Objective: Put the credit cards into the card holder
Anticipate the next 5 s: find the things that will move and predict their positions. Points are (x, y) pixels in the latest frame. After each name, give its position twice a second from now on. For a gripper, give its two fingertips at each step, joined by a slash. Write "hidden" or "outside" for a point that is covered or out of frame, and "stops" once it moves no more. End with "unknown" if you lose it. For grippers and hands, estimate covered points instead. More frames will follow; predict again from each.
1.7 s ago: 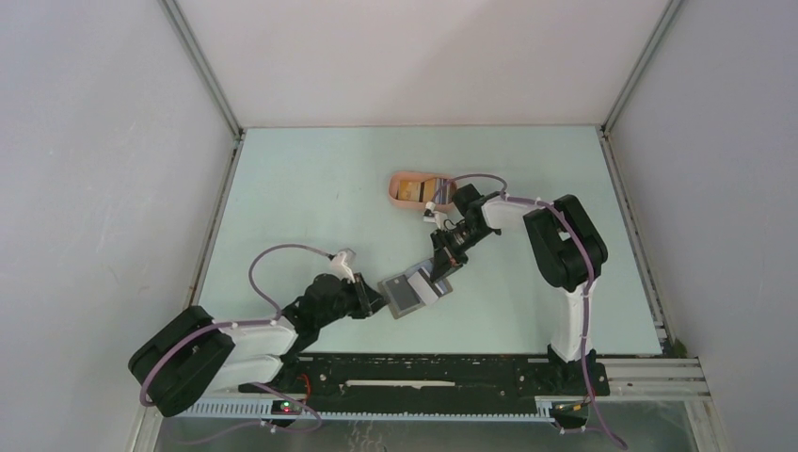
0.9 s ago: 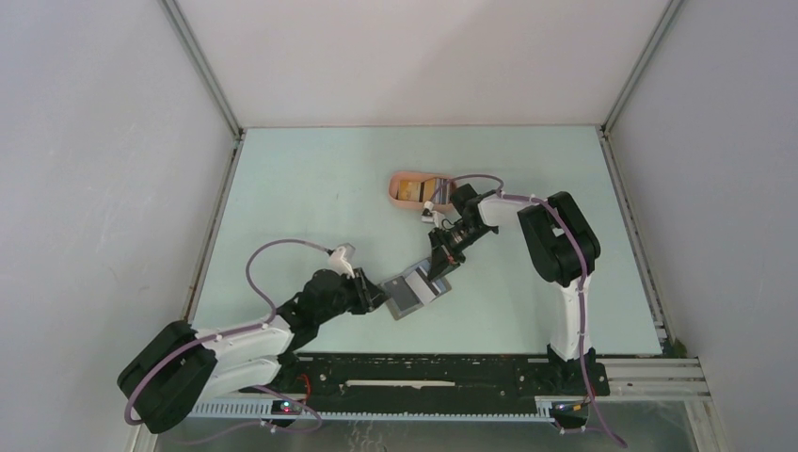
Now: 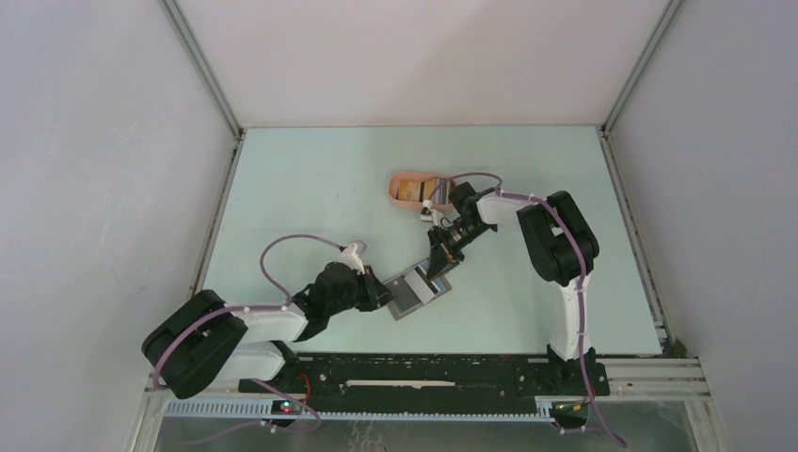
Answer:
white card with black stripe: (421, 285) (420, 284) (418, 283) (417, 284) (415, 286) (414, 287) (412, 289) (409, 292) (406, 295) stops
robot's left gripper: (395, 294)/(395, 294) (395, 295)/(395, 295) (396, 296)/(396, 296) (397, 297)/(397, 297) (397, 297)/(397, 297) (397, 297)/(397, 297) (390, 298)/(393, 298) (382, 306)/(382, 306) (386, 305)/(386, 305) stops
robot's right gripper: (427, 279)/(427, 279) (425, 278)/(425, 278) (423, 277)/(423, 277) (424, 278)/(424, 278) (421, 280)/(421, 280) (420, 282)/(420, 282) (419, 285)/(420, 285) (418, 288)/(421, 287) (413, 295)/(416, 293) (411, 298)/(416, 294) (412, 293)/(418, 287)

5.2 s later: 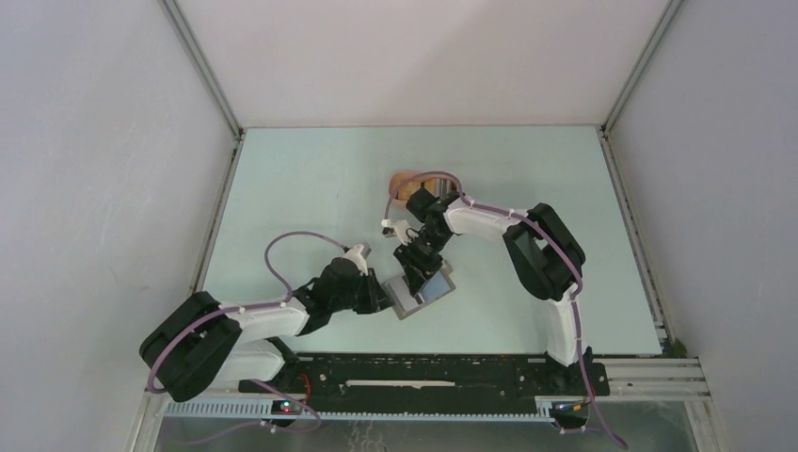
robot's left gripper: (391, 302)/(392, 302) (393, 301)/(393, 301) (382, 283)/(387, 284) (364, 218)/(395, 228) (353, 138)/(388, 143) (372, 153)/(402, 161) (379, 168)/(406, 176) stops
robot's right gripper: (412, 295)/(418, 290) (412, 295)/(417, 289) (432, 241)/(436, 234) (436, 171)/(451, 157) (427, 178)/(449, 177) (427, 181)/(448, 183) (428, 182)/(452, 186) (425, 185)/(451, 191) (422, 188)/(449, 195) (420, 189)/(444, 197) (420, 187)/(441, 197)

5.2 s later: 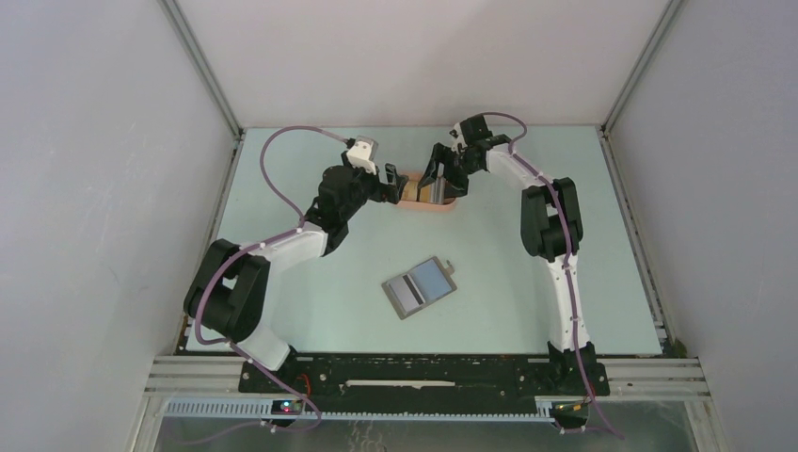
robot's right gripper: (419, 188)/(438, 197) (421, 187)/(438, 196) (424, 186)/(440, 195) (427, 186)/(441, 195) (430, 186)/(443, 194) (432, 185)/(444, 193) (435, 186)/(445, 193) (437, 187)/(446, 193) (440, 187)/(448, 193) stops

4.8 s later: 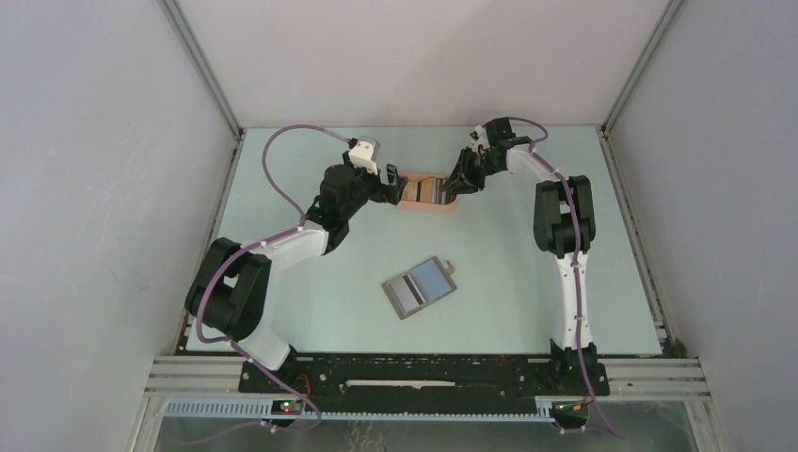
black credit card: (450, 191) (450, 191) (451, 190) (452, 188) (454, 188) (458, 192) (462, 196) (451, 219) (430, 241) (416, 258) (414, 261)
robot's left gripper: (379, 169)/(406, 178) (379, 169)/(406, 178) (379, 169)/(406, 178) (379, 169)/(406, 178) (379, 169)/(406, 178) (379, 169)/(406, 178) (391, 188)/(411, 195) (405, 226)/(411, 237) (394, 239)/(399, 245) (400, 249)/(403, 252) (405, 250)/(406, 250)
robot's right gripper: (445, 189)/(449, 192) (447, 190)/(450, 192) (450, 191)/(450, 191) (454, 187)/(454, 187) (460, 187)/(460, 187) (465, 181)/(465, 181) (472, 184)/(472, 184) (451, 223)/(451, 223) (423, 249)/(423, 249) (420, 256)/(420, 256) (418, 258)/(418, 258)

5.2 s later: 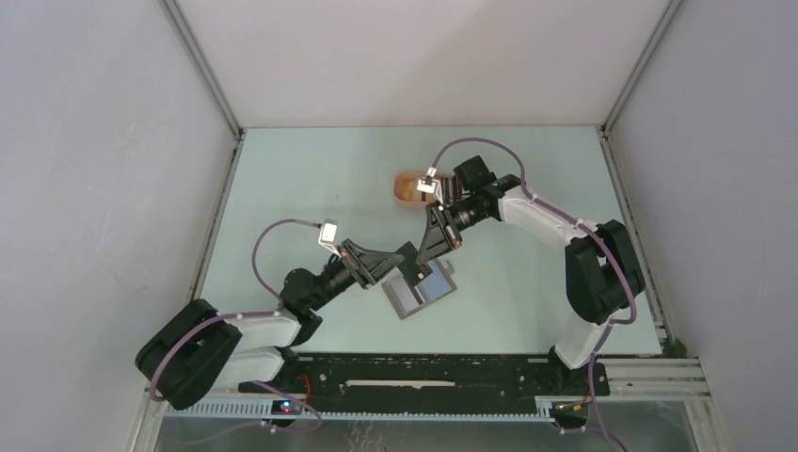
black credit card: (413, 263) (404, 268) (403, 282) (405, 284) (408, 287) (411, 288) (414, 288) (418, 288) (419, 288) stops
robot's left gripper: (402, 253)/(402, 253) (392, 259)/(392, 259) (394, 272)/(394, 272) (399, 275)/(399, 275) (401, 280)/(401, 280) (402, 278)/(402, 278) (404, 278)/(404, 278) (408, 279)/(408, 279) (410, 279)/(410, 279) (414, 277)/(414, 277) (417, 275)/(418, 275)
robot's right gripper: (417, 260)/(416, 260) (430, 250)/(433, 241) (434, 271)/(438, 266) (440, 280)/(443, 275) (441, 282)/(444, 277) (441, 281)/(444, 277) (441, 281)/(444, 277) (441, 281)/(444, 277) (441, 281)/(444, 277) (441, 282)/(444, 277) (435, 272)/(438, 267)

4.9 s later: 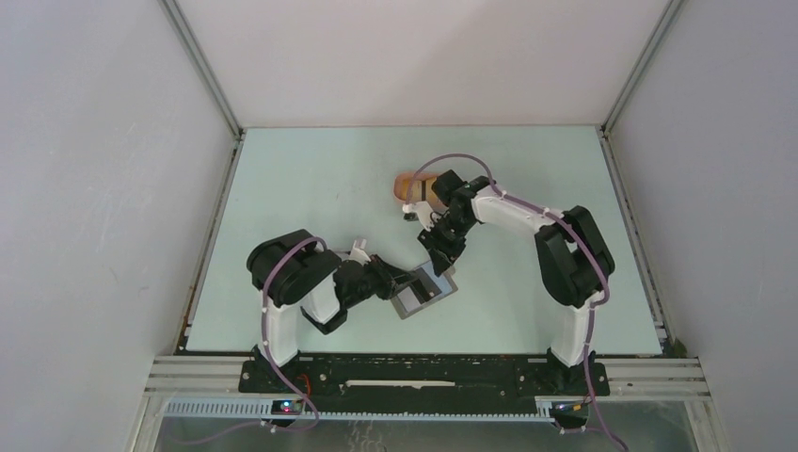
robot's right gripper: (436, 275)/(439, 270) (431, 280)/(431, 276) (412, 298)/(412, 298) (412, 295)/(412, 295) (414, 291)/(414, 291) (421, 279)/(421, 279) (425, 275)/(425, 275) (415, 288)/(415, 288) (420, 279)/(420, 279) (428, 272)/(428, 272) (431, 266)/(431, 265)

